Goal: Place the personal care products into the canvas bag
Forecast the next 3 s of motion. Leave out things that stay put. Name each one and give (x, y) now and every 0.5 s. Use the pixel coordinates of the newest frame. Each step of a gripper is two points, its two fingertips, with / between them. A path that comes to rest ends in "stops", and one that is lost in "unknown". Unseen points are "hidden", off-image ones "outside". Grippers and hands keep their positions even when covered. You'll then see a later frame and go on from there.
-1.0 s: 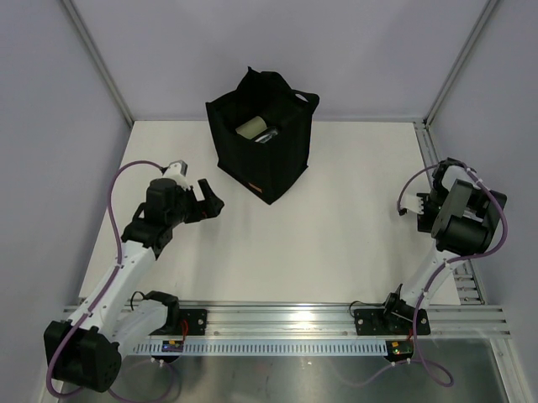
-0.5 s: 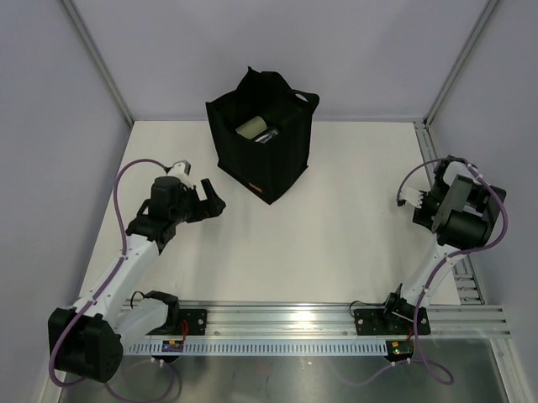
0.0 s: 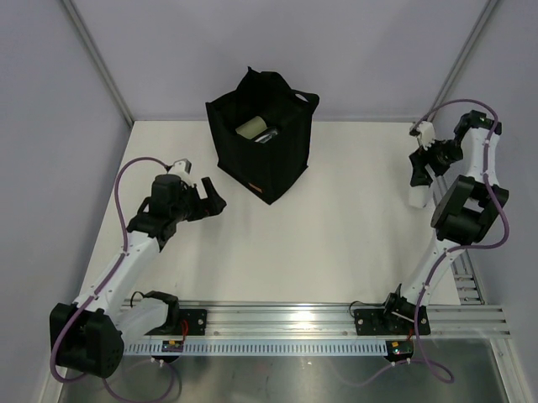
white bottle with dark cap: (420, 189) (348, 132) (307, 74) (251, 103) hidden (271, 137) (271, 137)
robot's left gripper: (199, 208)/(224, 202) (199, 206)/(224, 200) (195, 202)/(220, 195) (192, 203)/(218, 195) (193, 203)/(218, 195) (191, 201)/(216, 195) (183, 201)/(210, 196)
robot's right gripper: (411, 184)/(423, 172) (353, 125)/(362, 132) (314, 55)/(313, 68) (249, 94)/(262, 88) (254, 135)/(268, 119) (263, 95)/(284, 80) (365, 100)/(392, 102)

